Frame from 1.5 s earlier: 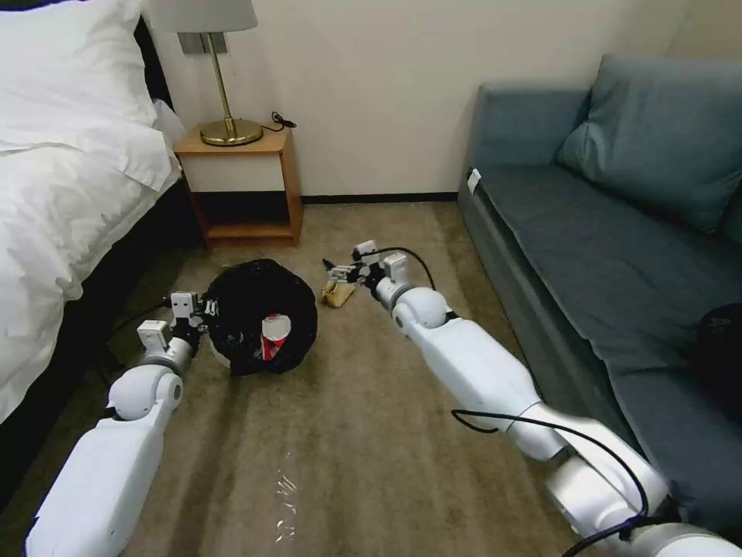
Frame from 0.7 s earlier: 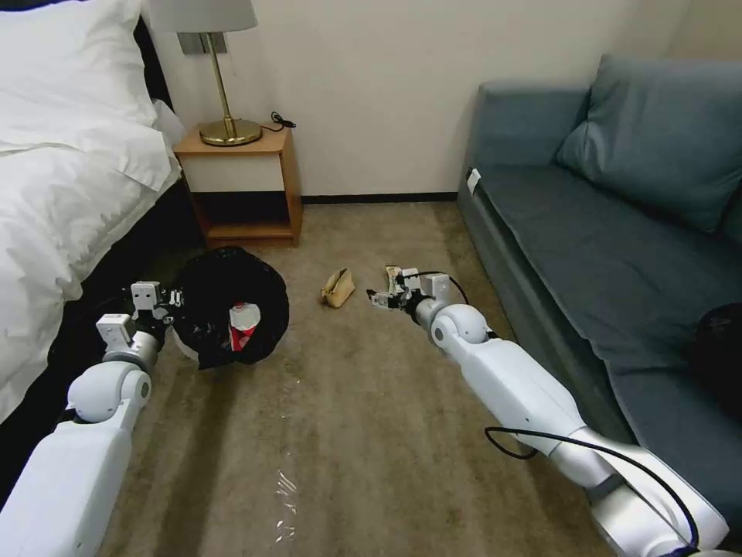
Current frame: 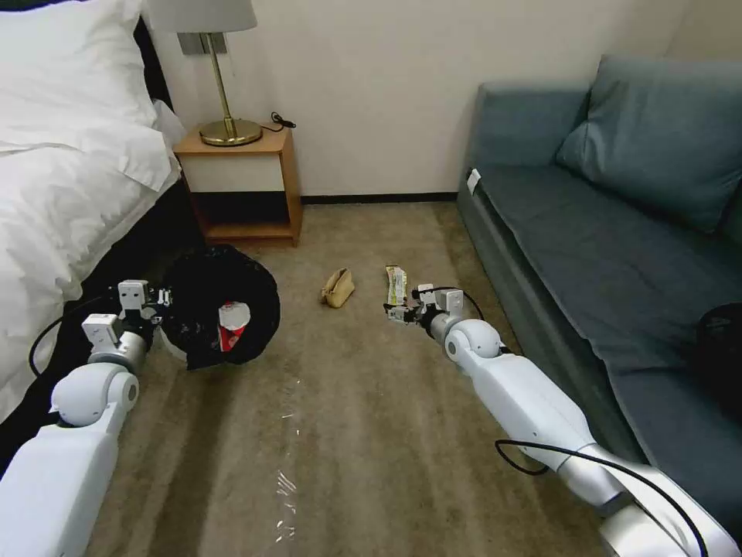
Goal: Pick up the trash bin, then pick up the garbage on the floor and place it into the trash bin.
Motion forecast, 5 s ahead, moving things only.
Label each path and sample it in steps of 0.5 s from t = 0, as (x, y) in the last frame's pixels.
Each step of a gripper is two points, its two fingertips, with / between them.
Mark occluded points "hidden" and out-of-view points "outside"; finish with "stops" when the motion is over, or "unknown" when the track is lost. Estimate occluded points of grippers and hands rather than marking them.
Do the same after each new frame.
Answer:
trash bin with black liner: (220, 308) (218, 308) (216, 308) (213, 309) (208, 303) (204, 307) (202, 313) (205, 322) (205, 334) (204, 346) (204, 355)
yellow and silver snack wrapper: (395, 285) (396, 287) (396, 289) (397, 290) (397, 298) (397, 313) (398, 329) (401, 352) (404, 380) (407, 407) (409, 424)
brown paper bag: (337, 288) (337, 289) (337, 291) (336, 292) (335, 301) (334, 316) (332, 333) (330, 356) (328, 384) (326, 412) (325, 428)
robot's left gripper: (167, 279)/(170, 279) (161, 280)/(164, 280) (157, 278)/(160, 278) (161, 281)/(163, 281) (152, 275)/(155, 275) (147, 279)/(149, 279) (146, 283)/(149, 283) (151, 290)/(154, 290) (144, 303)/(147, 303) (146, 310)/(148, 310) (148, 332)/(150, 332)
robot's right gripper: (418, 301)/(385, 306) (418, 303)/(385, 307) (418, 303)/(385, 307) (418, 304)/(385, 308) (417, 305)/(384, 309) (416, 305)/(383, 310) (415, 306)/(382, 311) (415, 308)/(382, 312) (415, 310)/(382, 315) (420, 312)/(388, 317) (427, 315)/(394, 322)

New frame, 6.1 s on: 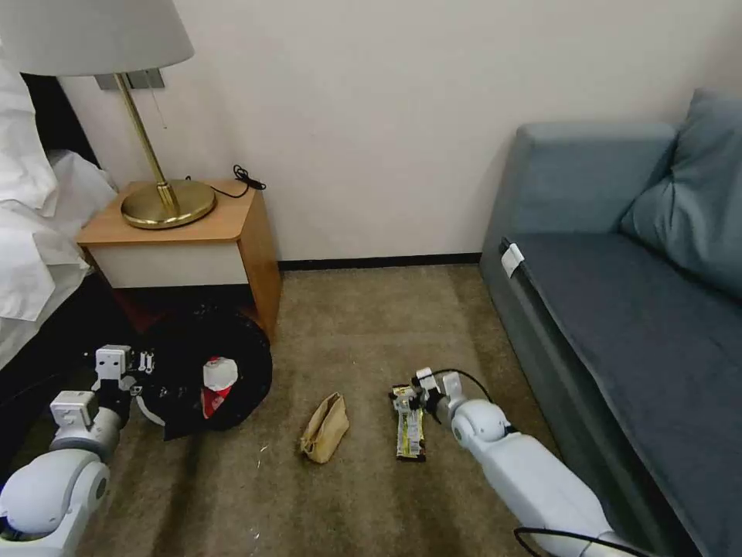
trash bin with black liner: (205, 370) (207, 373) (209, 375) (210, 377) (209, 376) (209, 375) (210, 373) (219, 367) (228, 361) stops
yellow and silver snack wrapper: (409, 424) (408, 421) (408, 419) (407, 417) (408, 411) (409, 410) (403, 391) (371, 333) (311, 311) (267, 330) (251, 346)
robot's left gripper: (151, 339)/(154, 339) (158, 342)/(161, 342) (158, 344)/(161, 344) (160, 344)/(162, 344) (160, 345)/(162, 345) (159, 345)/(161, 345) (158, 342)/(160, 342) (165, 340)/(168, 341) (175, 333)/(177, 333) stops
robot's right gripper: (423, 388)/(392, 400) (432, 404)/(400, 415) (435, 406)/(404, 418) (434, 404)/(404, 415) (424, 405)/(410, 410) (418, 408)/(417, 408) (415, 393)/(415, 393) (390, 327)/(390, 327) (317, 297)/(317, 297) (272, 328)/(271, 328) (255, 331)/(254, 332)

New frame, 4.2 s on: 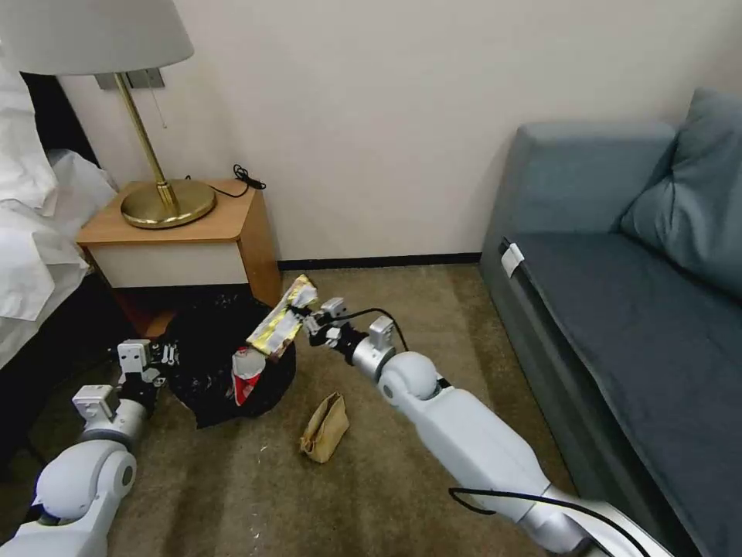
trash bin with black liner: (230, 360) (225, 361) (224, 363) (225, 364) (212, 369) (212, 370) (218, 374) (221, 376) (221, 376) (215, 378) (195, 372)
yellow and silver snack wrapper: (283, 317) (256, 339) (248, 350) (248, 372) (234, 377) (235, 379) (239, 382) (242, 384) (243, 385) (238, 384) (221, 377)
robot's left gripper: (175, 332)/(178, 332) (171, 335)/(173, 334) (171, 337)/(173, 337) (172, 337)/(174, 337) (157, 340)/(160, 340) (157, 341)/(160, 341) (162, 344)/(164, 344) (167, 346)/(170, 346) (165, 344)/(168, 344) (163, 347)/(166, 347) (130, 338)/(133, 338)
robot's right gripper: (290, 308)/(290, 309) (264, 329)/(264, 329) (261, 332)/(252, 338) (288, 316)/(259, 334) (362, 362)/(327, 374) (351, 398)/(318, 413) (340, 415)/(308, 432) (346, 423)/(316, 442) (337, 431)/(308, 453) (345, 426)/(317, 448) (338, 423)/(311, 445)

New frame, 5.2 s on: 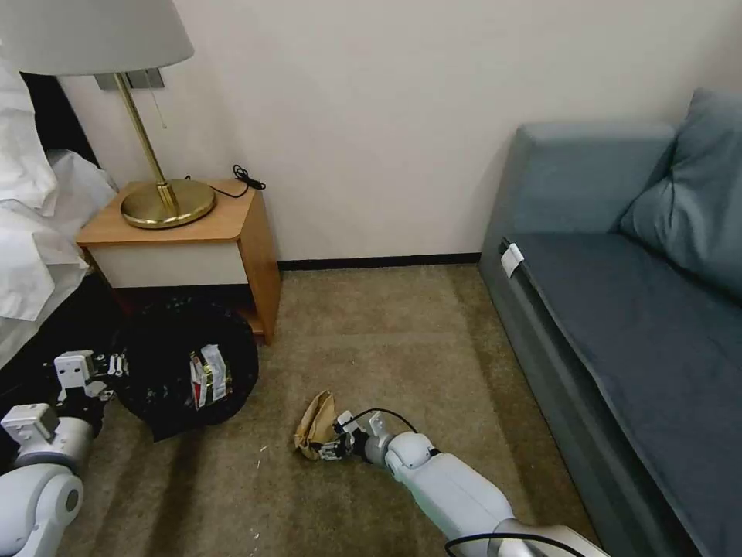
trash bin with black liner: (185, 368) (184, 372) (179, 374) (170, 382) (160, 392) (143, 408) (135, 419) (133, 422) (132, 423) (136, 421) (140, 419)
yellow and silver snack wrapper: (212, 374) (210, 377) (207, 379) (198, 387) (190, 398) (173, 412) (164, 422) (162, 424) (161, 424) (166, 423) (170, 422)
robot's left gripper: (122, 341)/(125, 340) (125, 344)/(128, 343) (118, 346)/(121, 346) (107, 355)/(110, 355) (100, 363)/(103, 363) (75, 388)/(78, 388) (70, 396)/(74, 395) (63, 397)/(67, 397) (65, 397)/(68, 396) (70, 397)/(74, 397) (76, 396)/(79, 395)
robot's right gripper: (334, 427)/(312, 445) (329, 432)/(323, 438) (328, 435)/(328, 435) (336, 429)/(336, 429) (345, 421)/(345, 421) (335, 401)/(335, 401) (329, 391)/(318, 401) (322, 386)/(297, 410) (325, 389)/(299, 414) (328, 392)/(303, 417) (327, 395)/(301, 420)

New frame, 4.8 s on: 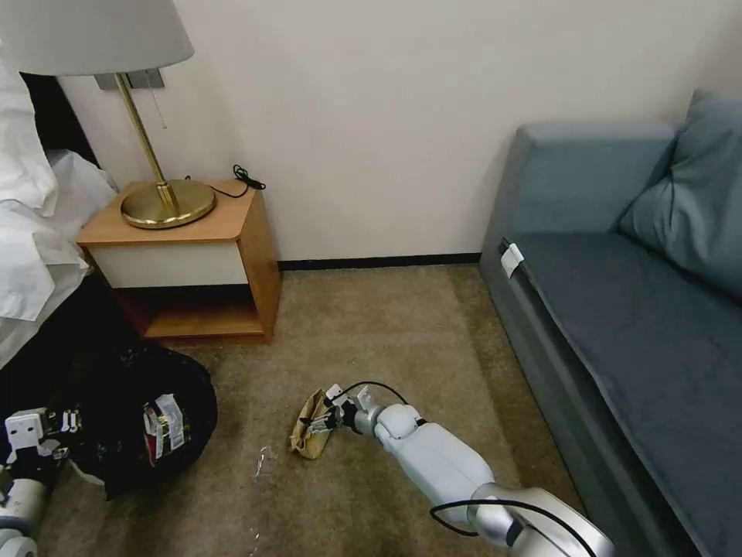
trash bin with black liner: (139, 420) (141, 418) (144, 418) (140, 414) (140, 412) (145, 413) (148, 413) (149, 414) (148, 415) (147, 415) (158, 411)
yellow and silver snack wrapper: (169, 422) (172, 421) (174, 421) (169, 417) (169, 416) (173, 417) (176, 418) (177, 419) (175, 420) (175, 420) (186, 416)
brown paper bag: (313, 425) (313, 425) (313, 424) (311, 424) (311, 429) (312, 435) (312, 439) (314, 440) (317, 435) (316, 431) (309, 412)
robot's left gripper: (74, 396)/(77, 395) (78, 394)/(81, 393) (79, 394)/(82, 394) (70, 391)/(73, 391) (77, 390)/(81, 390) (82, 391)/(85, 390) (84, 389)/(87, 389) (85, 391)/(88, 391) (82, 391)/(86, 391) (79, 393)/(83, 392) (96, 388)/(99, 387)
robot's right gripper: (328, 395)/(302, 420) (334, 397)/(309, 422) (343, 401)/(319, 426) (340, 392)/(315, 417) (328, 390)/(302, 415) (320, 398)/(295, 425) (332, 406)/(307, 432) (334, 419)/(318, 436) (329, 423)/(327, 425) (328, 421)/(328, 422) (315, 399)/(314, 399)

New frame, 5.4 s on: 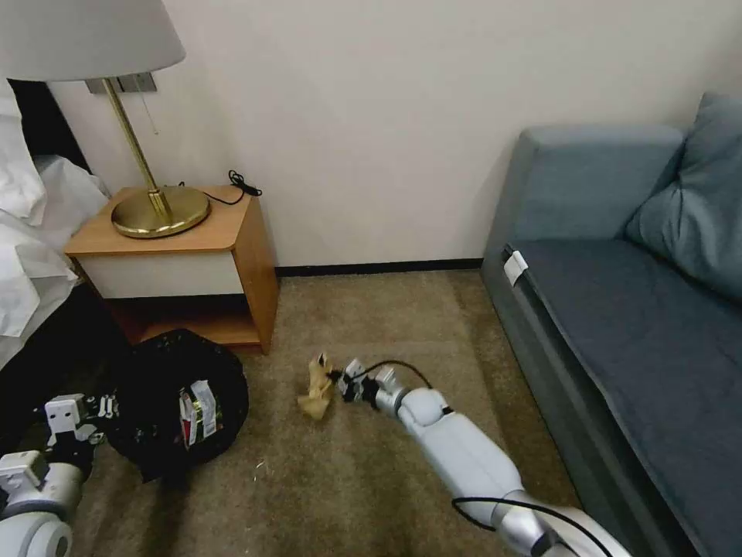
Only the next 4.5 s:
trash bin with black liner: (174, 403) (196, 388) (210, 378) (214, 378) (211, 379) (208, 381) (204, 384) (192, 392) (182, 401) (181, 403)
yellow and silver snack wrapper: (202, 410) (224, 393) (240, 380) (243, 382) (243, 382) (241, 379) (237, 374) (224, 380) (213, 389) (210, 392)
brown paper bag: (317, 388) (300, 314) (247, 308) (211, 339) (219, 358) (225, 370) (213, 380) (198, 390) (185, 401) (182, 406)
robot's left gripper: (115, 379)/(118, 379) (137, 366)/(139, 365) (155, 359)/(158, 358) (154, 365)/(156, 364) (154, 364)/(156, 363) (148, 367)/(150, 366) (143, 379)/(144, 378) (133, 397)/(135, 395) (119, 409)/(121, 408) (105, 414)/(123, 399)
robot's right gripper: (328, 367)/(328, 367) (322, 290)/(322, 290) (255, 291)/(254, 291) (222, 331)/(222, 331) (232, 330)/(218, 346) (254, 321)/(228, 357) (295, 255)/(258, 273) (355, 255)/(320, 266) (368, 281)/(334, 291) (363, 293)/(329, 303)

